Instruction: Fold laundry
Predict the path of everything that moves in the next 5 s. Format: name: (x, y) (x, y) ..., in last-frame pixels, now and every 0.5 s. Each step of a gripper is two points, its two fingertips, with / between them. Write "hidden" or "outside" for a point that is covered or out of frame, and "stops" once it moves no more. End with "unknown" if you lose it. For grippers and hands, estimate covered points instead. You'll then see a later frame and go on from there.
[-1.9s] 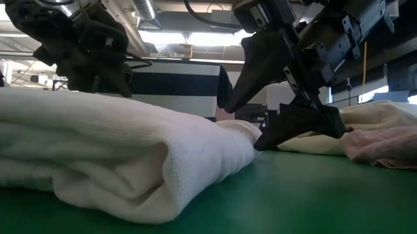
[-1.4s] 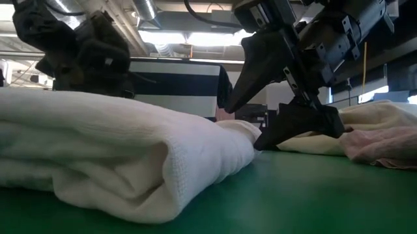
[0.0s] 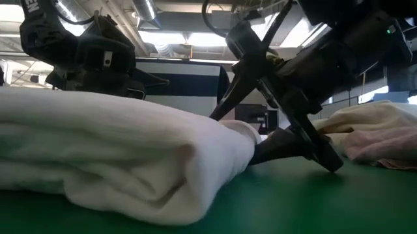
folded white cloth: (121, 153) (121, 150) (121, 144) (164, 138) (241, 107) (311, 64) (361, 44) (387, 45) (394, 57) (396, 75) (398, 93)
left gripper: (169, 83)/(151, 129) (169, 78)/(152, 128) (154, 93)/(145, 120) (160, 92)/(156, 102) (203, 42)/(199, 49) outside outside outside outside outside outside
right gripper: (207, 122)/(240, 165) (206, 122)/(227, 148) (221, 127)/(228, 139) (243, 106)/(249, 114) outside outside outside outside outside outside outside

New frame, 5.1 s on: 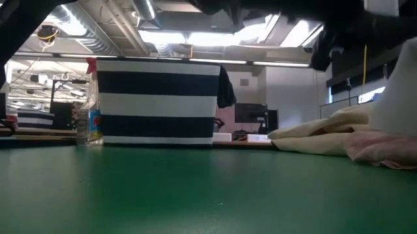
folded white cloth: (399, 96) (398, 98) (398, 99) (397, 103) (395, 116) (395, 116) (395, 114) (395, 114) (397, 114) (387, 109) (385, 112)
left gripper: outside outside outside (414, 42)/(410, 107) outside outside (251, 94)/(246, 107) (221, 118)/(213, 136) (227, 121)/(222, 135) (231, 120)/(227, 131) (234, 120)/(230, 130)
right gripper: outside outside outside outside outside outside (391, 81)/(401, 88) (366, 95)/(387, 104) (365, 107)/(385, 112) (368, 94)/(377, 98) (373, 94)/(381, 98)

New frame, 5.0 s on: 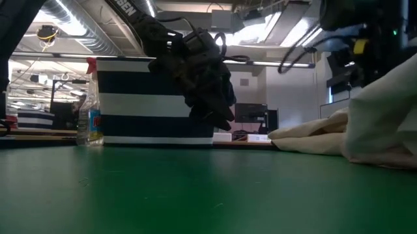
left gripper: (234, 120)/(230, 130) (304, 81)/(302, 108) (374, 43)/(373, 85) (416, 19)/(416, 72) outside outside outside outside outside outside outside

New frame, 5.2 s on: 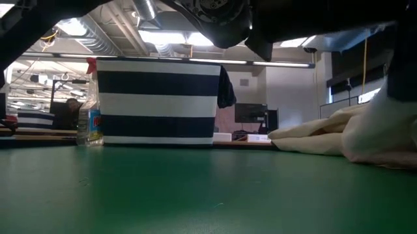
folded white cloth: (384, 120) (384, 120) (384, 120) (384, 120) (384, 120) (390, 121) stops

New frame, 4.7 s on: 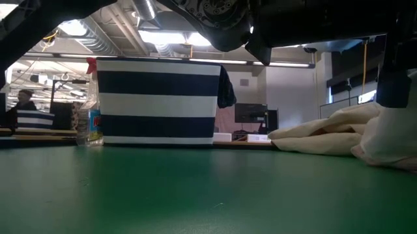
folded white cloth: (393, 121) (396, 125) (401, 133) (402, 136) (402, 137) (402, 138) (401, 139) (401, 140) (401, 138) (399, 139) (397, 140)
left gripper: outside outside outside outside outside outside (193, 92)/(189, 103) (216, 61)/(208, 83) (231, 12)/(227, 47) (243, 1)/(243, 27) (255, 0)/(259, 13)

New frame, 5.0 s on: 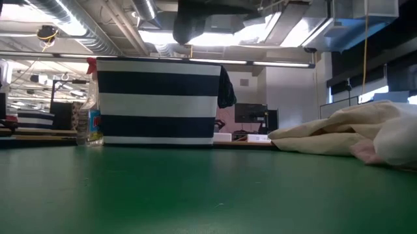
dark navy garment: hidden hidden hidden hidden hidden hidden hidden hidden (164, 48) (146, 51) (114, 62)
left gripper: (255, 0)/(259, 13) outside outside outside (181, 41)/(172, 51) (170, 59)/(158, 65) outside outside outside outside outside
right gripper: outside outside outside outside (267, 18)/(261, 51) (257, 33)/(254, 60) (255, 36)/(251, 62) (255, 36)/(250, 61) (252, 33)/(250, 57) (242, 18)/(251, 36) (235, 9)/(248, 21)

